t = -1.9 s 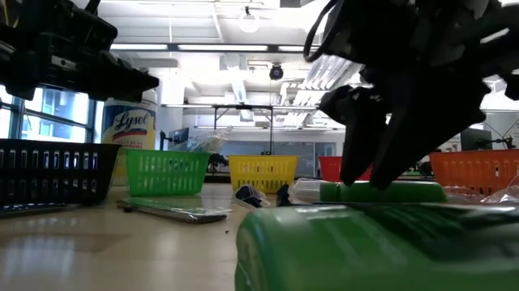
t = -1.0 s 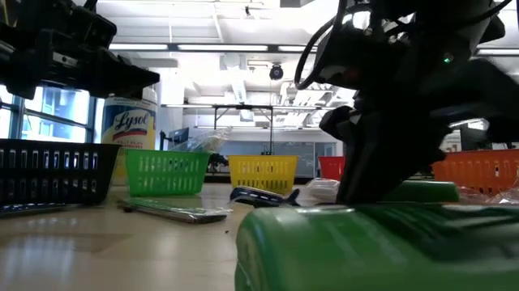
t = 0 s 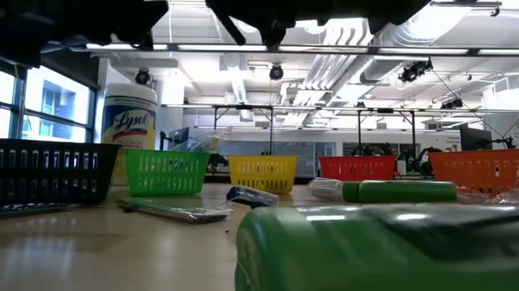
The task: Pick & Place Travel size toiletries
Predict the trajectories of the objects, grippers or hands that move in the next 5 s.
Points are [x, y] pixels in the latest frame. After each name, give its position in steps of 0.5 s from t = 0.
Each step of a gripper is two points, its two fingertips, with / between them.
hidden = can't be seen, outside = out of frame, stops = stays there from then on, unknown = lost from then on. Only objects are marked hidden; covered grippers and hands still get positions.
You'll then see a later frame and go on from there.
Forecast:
black comb: [225, 19] [224, 24] [222, 28] [218, 32] [186, 46] [115, 73] [73, 124] hidden hidden hidden hidden
robot's left gripper: [169, 5]/outside outside outside [217, 6]/[215, 5] [195, 24]/[193, 23] [130, 43]/[126, 42] [90, 115]/[85, 115] [70, 158]/[64, 158] [89, 158]/[56, 160] [117, 89]/[99, 87] [145, 43]/[145, 42]
robot's right gripper: outside [208, 2]/[208, 4] [209, 7]/[209, 9] [209, 15]/[211, 22] outside outside [421, 1]/[420, 1] [421, 6]/[421, 6] [421, 5]/[421, 5] [426, 13]/[425, 13] [409, 19]/[409, 19]

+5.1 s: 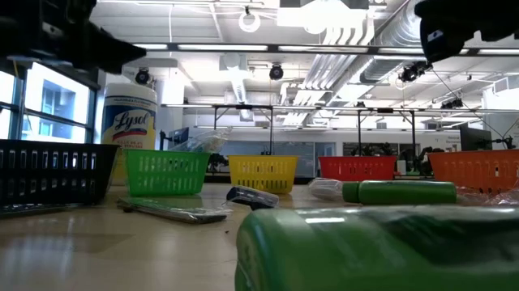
robot's left gripper: [145, 53]/[145, 53] [143, 61]/[143, 61] [143, 61]/[143, 61] [140, 64]/[140, 64] [138, 62]/[138, 62] [138, 63]/[138, 63] [138, 63]/[138, 63] [138, 63]/[138, 63] [137, 61]/[137, 61] [139, 41]/[139, 41] [145, 43]/[145, 43]
robot's right gripper: [414, 8]/[414, 8] [419, 12]/[418, 12] outside [420, 15]/[420, 15] [427, 11]/[427, 12] [414, 20]/[414, 20] [411, 22]/[411, 23] [411, 24]/[410, 24] [408, 29]/[408, 29] [408, 30]/[407, 31] [406, 39]/[406, 39]

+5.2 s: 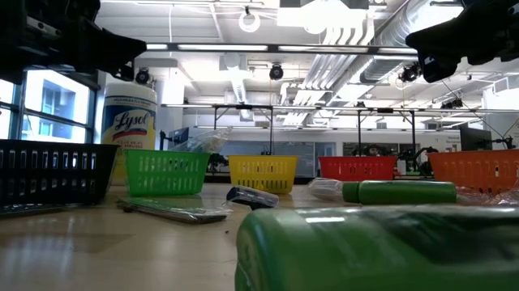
brown item in clear wrapper: [503, 202] [503, 202] [503, 202] [503, 202] [503, 202] [503, 202] [503, 202] [503, 202] [503, 202] [503, 202] [494, 150]
robot's left gripper: [145, 44]/[145, 44] [145, 44]/[145, 44] [145, 44]/[145, 44] [149, 34]/[149, 34] [161, 27]/[161, 27] [165, 35]/[165, 35] [161, 51]/[161, 51] stops
robot's right gripper: [406, 39]/[406, 39] [406, 39]/[406, 39] [402, 42]/[402, 42] [402, 42]/[402, 42] [402, 42]/[402, 42] [402, 46]/[402, 47] [411, 61]/[411, 61] [442, 91]/[435, 93] outside/[486, 143] outside/[496, 204] outside/[515, 208]

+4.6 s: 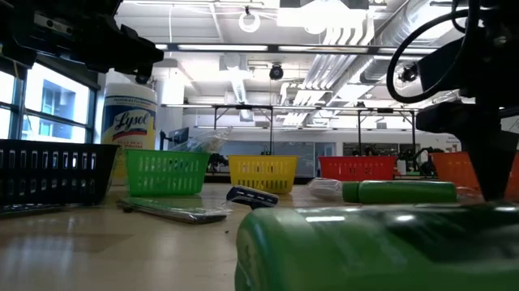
brown item in clear wrapper: [503, 202] [491, 137] [480, 73] [484, 49] [488, 25] [481, 20] [477, 68] [495, 140] [495, 170] hidden hidden
robot's right gripper: outside/[493, 204] outside [449, 81]/[448, 81] outside outside [444, 21]/[443, 21] [449, 79]/[448, 79] [482, 137]/[482, 137] [481, 161]/[481, 161] [492, 177]/[492, 177] [509, 175]/[492, 172]

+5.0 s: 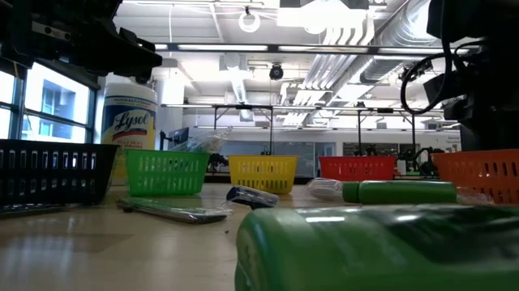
robot's left gripper: [160, 58]/[160, 58] [159, 60]/[159, 60] [159, 62]/[159, 62] [157, 66]/[157, 66] [157, 67]/[157, 67] [157, 65]/[157, 65] [157, 65]/[157, 65] [162, 59]/[162, 59] [186, 95]/[185, 95] [193, 165]/[143, 168] [196, 206]/[133, 220]
robot's right gripper: [509, 175]/[492, 172] [416, 80]/[407, 86] outside outside [468, 1]/[467, 1] outside [457, 1]/[457, 1] stops

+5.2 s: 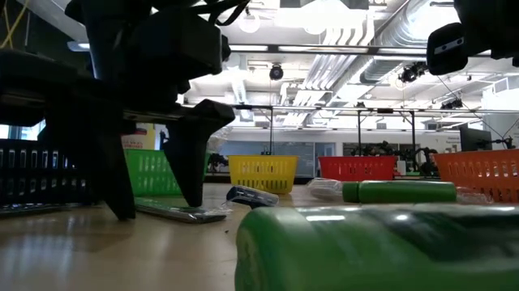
wrapped dark blue razor: [252, 197] [252, 197] [252, 197] [252, 197] [260, 197] [298, 197] [313, 196] [313, 196] [329, 197] [349, 197] [349, 197]
long flat plastic-wrapped packet: [174, 210] [168, 210] [168, 193] [169, 177] [185, 160] [186, 200] [190, 217] [195, 217] [215, 212] [218, 208] [208, 207]
robot's left gripper: [191, 213]/[134, 227] [178, 218]/[153, 225] [158, 224]/[156, 224] [151, 188]/[151, 188] [179, 129]/[179, 129] [194, 107]/[193, 107] [207, 198]/[147, 203] [196, 246]/[135, 267] [200, 257]/[194, 260] [191, 222]/[191, 222] [220, 165]/[220, 165]
robot's right gripper: [458, 2]/[457, 2] outside outside outside outside stops

